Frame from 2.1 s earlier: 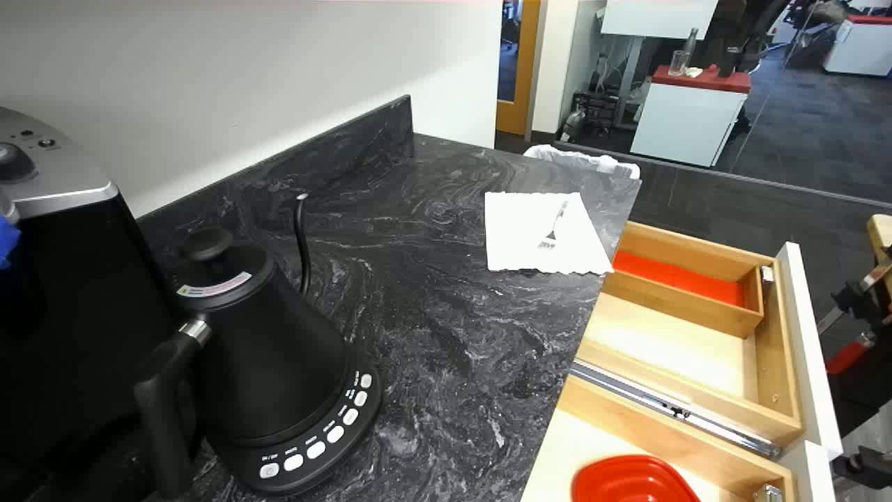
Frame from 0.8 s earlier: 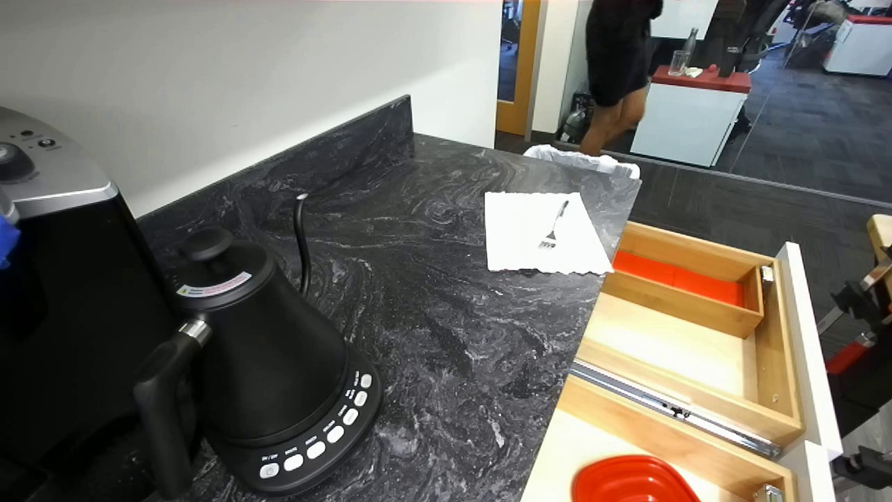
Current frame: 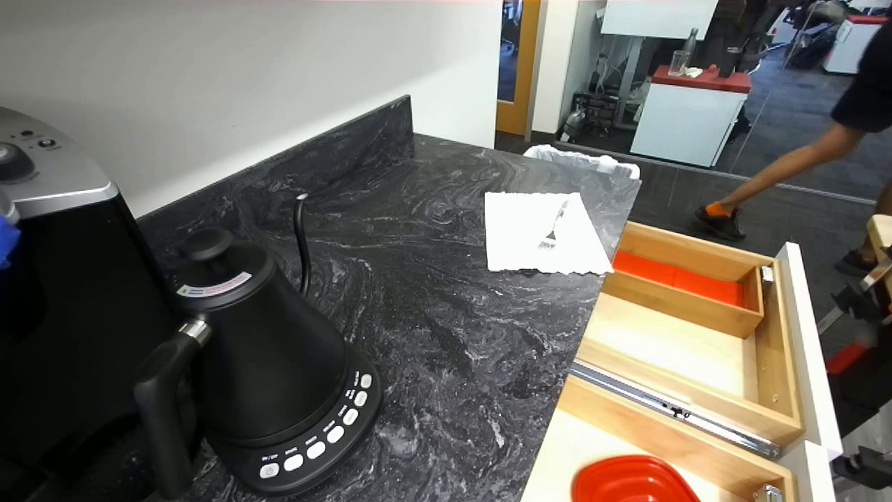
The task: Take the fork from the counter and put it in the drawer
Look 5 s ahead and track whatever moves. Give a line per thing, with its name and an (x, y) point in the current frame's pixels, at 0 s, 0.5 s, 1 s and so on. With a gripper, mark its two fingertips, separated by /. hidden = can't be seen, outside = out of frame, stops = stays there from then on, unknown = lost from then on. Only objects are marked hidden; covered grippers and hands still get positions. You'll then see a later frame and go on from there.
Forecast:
gripper: outside/(779, 5) (704, 22)/(705, 38) outside outside outside outside (791, 76)/outside (747, 106)/(857, 87) (736, 111)/(843, 92) (696, 88)/(785, 89) (581, 155)/(643, 174)

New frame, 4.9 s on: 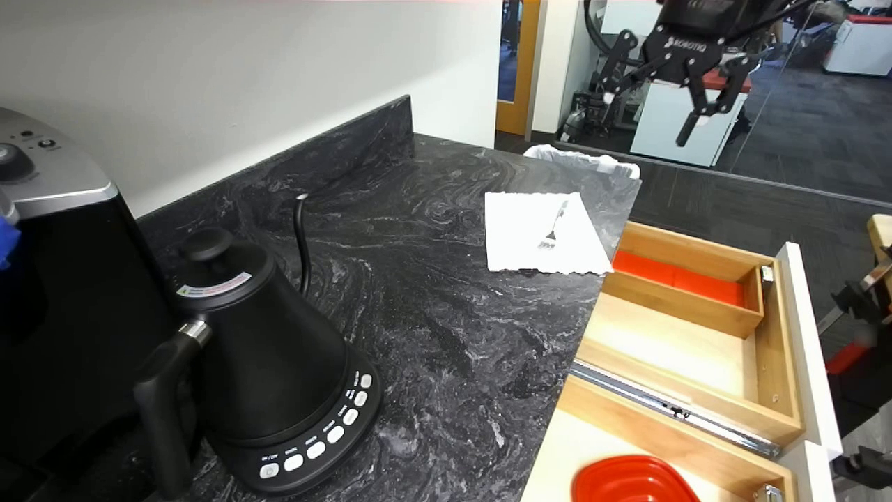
gripper: (609, 125)/(676, 143) (543, 194)/(595, 213) (545, 157)/(592, 175) (551, 173)/(600, 187) (557, 194)/(606, 207) (546, 200)/(594, 215) (542, 199)/(589, 215) (537, 207)/(584, 223) (531, 220)/(576, 235) (526, 218)/(570, 231) (525, 224)/(556, 231)

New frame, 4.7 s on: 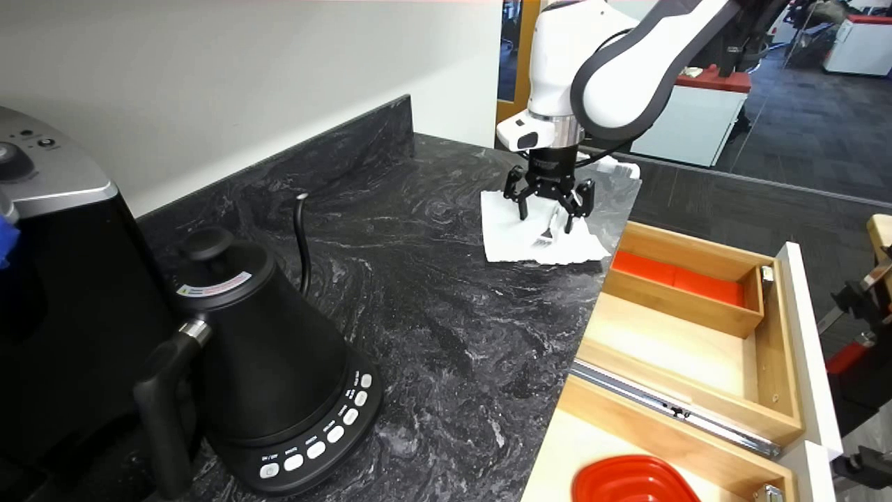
silver fork: (551, 223) (545, 221) (542, 221) (539, 221) stops
white paper napkin: (538, 229) (534, 226) (530, 226) (527, 228) stops
gripper: (524, 221)/(566, 232) (523, 226)/(550, 231) (519, 223)/(555, 230) (519, 223)/(555, 230) (504, 204)/(548, 214) (504, 201)/(548, 212) (505, 201)/(549, 212) (506, 205)/(550, 216) (508, 204)/(552, 214) (518, 200)/(563, 209) (523, 212)/(568, 220)

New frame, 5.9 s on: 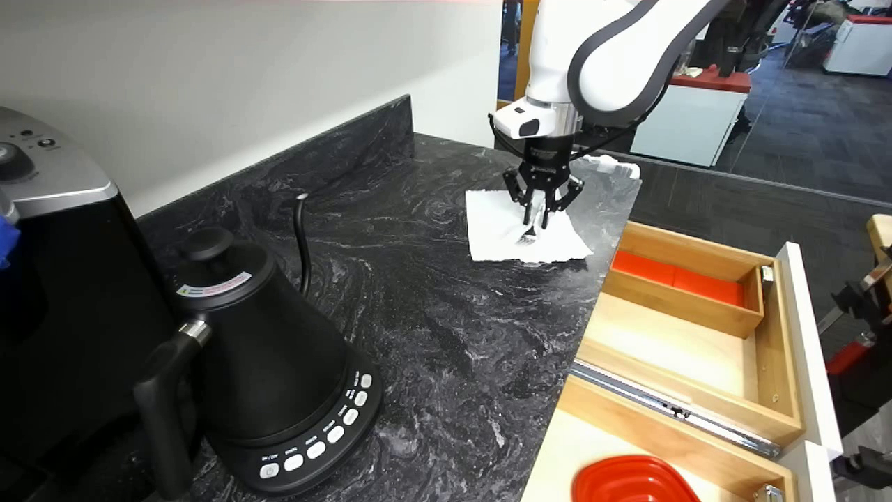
silver fork: (535, 220) (535, 220) (535, 219) (535, 220) (534, 220) (531, 220) (531, 220) (529, 220) (527, 219) (525, 214) (519, 209)
gripper: (527, 223)/(544, 226) (533, 224)/(537, 225) (533, 223)/(539, 224) (524, 217)/(553, 223) (526, 216)/(543, 220) (530, 217)/(531, 217) (521, 215)/(537, 219) (526, 217)/(532, 219) (527, 218)/(530, 219) (526, 217)/(528, 218) (516, 201)/(518, 202)

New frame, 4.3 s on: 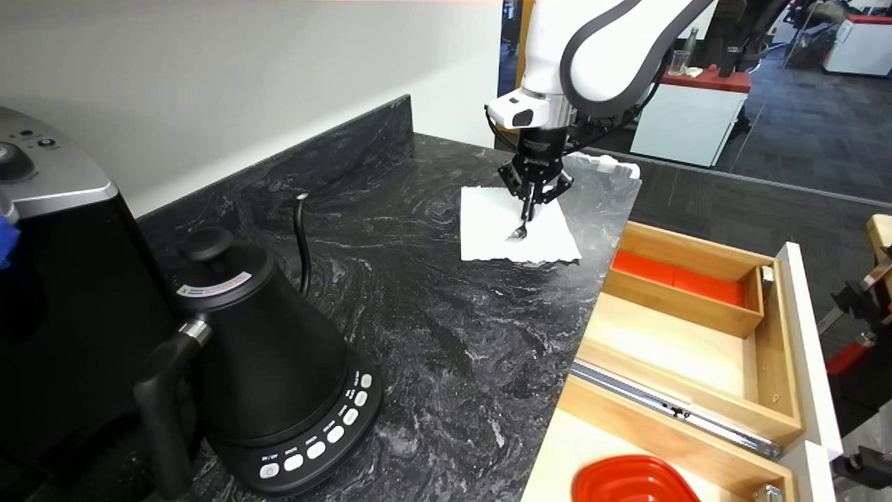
silver fork: (527, 218) (520, 208) (517, 211) (514, 215) (543, 201) (580, 183) (617, 165) (636, 176) (654, 187) (674, 195) (694, 204)
gripper: (526, 218)/(529, 218) (520, 210)/(522, 211) (513, 190)/(516, 190) (511, 206)/(513, 207) (527, 225)/(529, 226) (563, 190)/(564, 192) (613, 163)/(615, 165) (641, 174)/(642, 176) (648, 187)/(649, 189) (663, 192)/(663, 194) (685, 199)/(685, 202)

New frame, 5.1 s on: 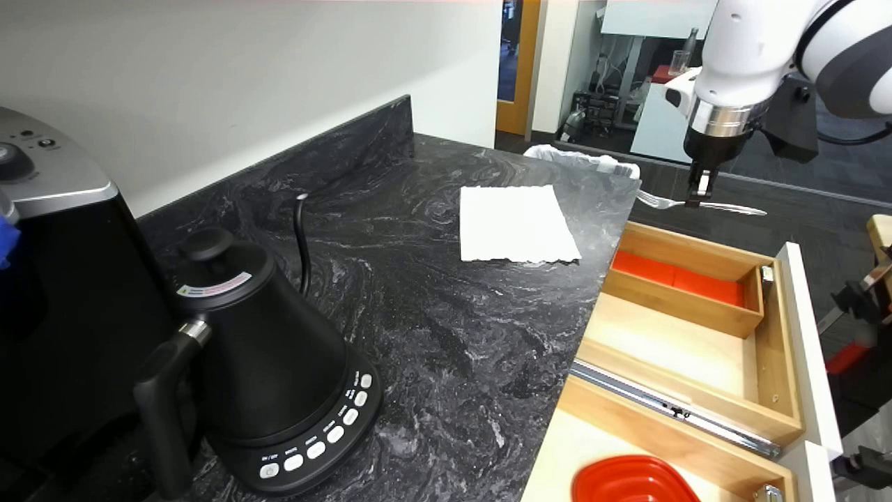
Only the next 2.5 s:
silver fork: (697, 205) (693, 237) (689, 270) (686, 291) hidden hidden
gripper: (689, 202)/(688, 204) (708, 213)/(708, 215) (712, 208)/(712, 217) (709, 199)/(708, 228) stops

